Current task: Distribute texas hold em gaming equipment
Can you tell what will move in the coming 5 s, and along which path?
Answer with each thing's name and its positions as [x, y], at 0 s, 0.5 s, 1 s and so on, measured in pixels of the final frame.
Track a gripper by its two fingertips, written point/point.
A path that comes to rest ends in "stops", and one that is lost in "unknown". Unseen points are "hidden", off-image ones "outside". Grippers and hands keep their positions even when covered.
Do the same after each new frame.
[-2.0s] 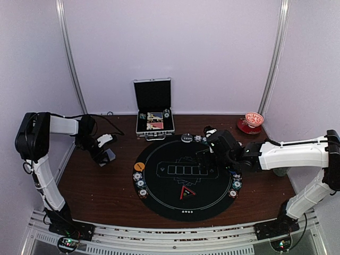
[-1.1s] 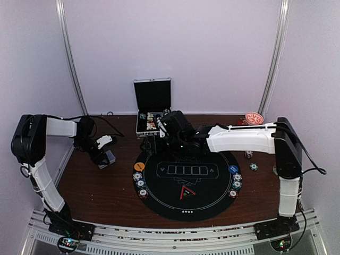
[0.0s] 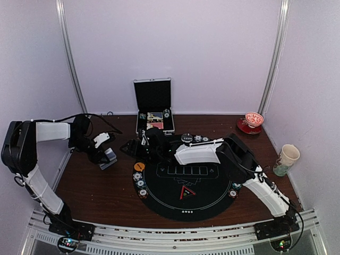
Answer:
deck of blue-backed cards: [107, 159] [113, 160] [116, 163] [117, 166] [121, 166] [134, 161] [147, 158] [177, 143] [193, 156] [195, 163] [195, 163]
robot's left gripper: [106, 154]/[109, 162] [113, 154]/[115, 163] [116, 158]/[118, 167] [118, 161]/[119, 169] [116, 159]/[119, 176] [129, 155]/[130, 175] [146, 150]/[147, 170] [129, 138]/[135, 157] stops
robot's right gripper: [121, 149]/[131, 155] [117, 150]/[126, 156] [119, 159]/[127, 165] [117, 163]/[120, 165] [120, 166]/[121, 167] [132, 153]/[133, 154] [148, 155]/[149, 156] [180, 134]/[182, 135] [192, 158]/[194, 157] [192, 159]/[195, 158] [193, 162]/[196, 161]

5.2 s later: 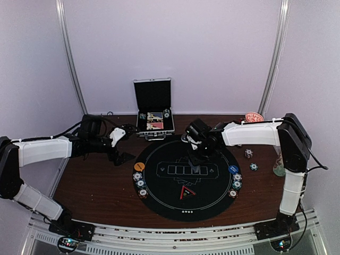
deck of blue-backed cards: [195, 163] [173, 162] [152, 161] [144, 157] [140, 158] [139, 160] [138, 160] [138, 164] [138, 167] stops
robot's left gripper: [128, 139]/[135, 157] [136, 138]/[142, 159] [141, 141]/[145, 164] [144, 147]/[147, 170] [143, 148]/[147, 170] [144, 152]/[146, 167] [143, 153]/[145, 168] [143, 157]/[145, 171] [142, 161]/[143, 175] stops
robot's right gripper: [193, 162]/[195, 161] [178, 151]/[179, 151] [149, 160]/[150, 161] [141, 154]/[143, 155] [138, 157]/[139, 158] [137, 159]/[138, 159] [137, 159]/[138, 160] [136, 162]/[141, 164] [142, 162]/[146, 164] [140, 165]/[146, 168] [140, 166]/[144, 167]

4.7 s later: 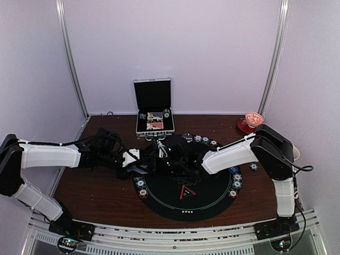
blue-backed playing card: hidden [140, 167] [141, 167] [142, 167] [147, 166] [157, 164] [171, 163] [205, 152] [226, 157] [230, 159] [231, 157]
robot's right gripper: [138, 166]/[144, 168] [142, 166]/[146, 167] [145, 166]/[149, 167] [149, 167]/[149, 167] [152, 167]/[152, 167] [164, 166]/[164, 166] [179, 165]/[179, 165] [213, 150]/[213, 150] [234, 158]/[234, 158] [234, 161]/[234, 161] [236, 156]/[236, 156]

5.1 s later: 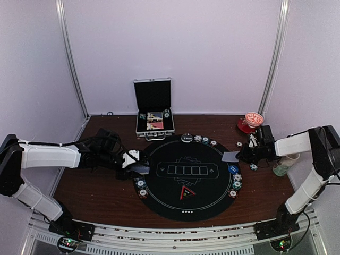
robot's right gripper: [236, 156]/[236, 156] [236, 155]/[241, 157] [237, 149]/[245, 153] [218, 145]/[229, 148] [165, 160]/[178, 160] [144, 163]/[155, 165] [138, 166]/[149, 167] [138, 165]/[147, 166] [138, 166]/[149, 167] [142, 166]/[147, 167] [148, 166]/[150, 166]

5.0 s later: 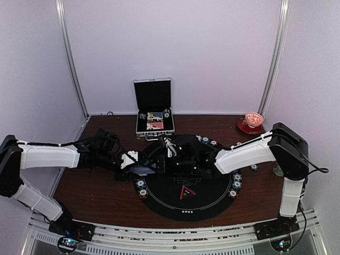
blue-backed playing card: [145, 168] [154, 169] [166, 180] [156, 198] [155, 202] [153, 204] stops
robot's right gripper: [149, 165]/[151, 165] [158, 164]/[158, 164] [169, 179]/[169, 179] [158, 195]/[158, 195] [156, 199]/[156, 199] [156, 196]/[163, 192] [159, 170]/[171, 166] [143, 171]/[155, 169] [137, 170]/[149, 169] [137, 168]/[148, 169] [139, 168]/[145, 168]

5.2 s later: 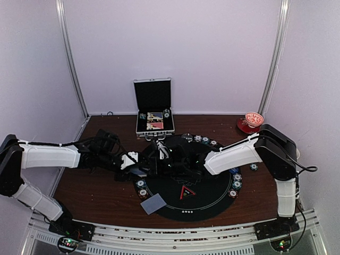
blue-backed playing card: hidden [142, 168] [148, 167] [157, 158] [166, 149] [175, 139] [175, 140] stops
robot's right gripper: [141, 168]/[146, 168] [147, 166]/[148, 166] [152, 165]/[152, 165] [172, 151]/[172, 151] [179, 138]/[179, 138] [179, 138]/[179, 138] [176, 137]/[181, 141] [176, 133]/[186, 141] [176, 137]/[192, 144] [150, 166]/[164, 168] [140, 165]/[151, 167]

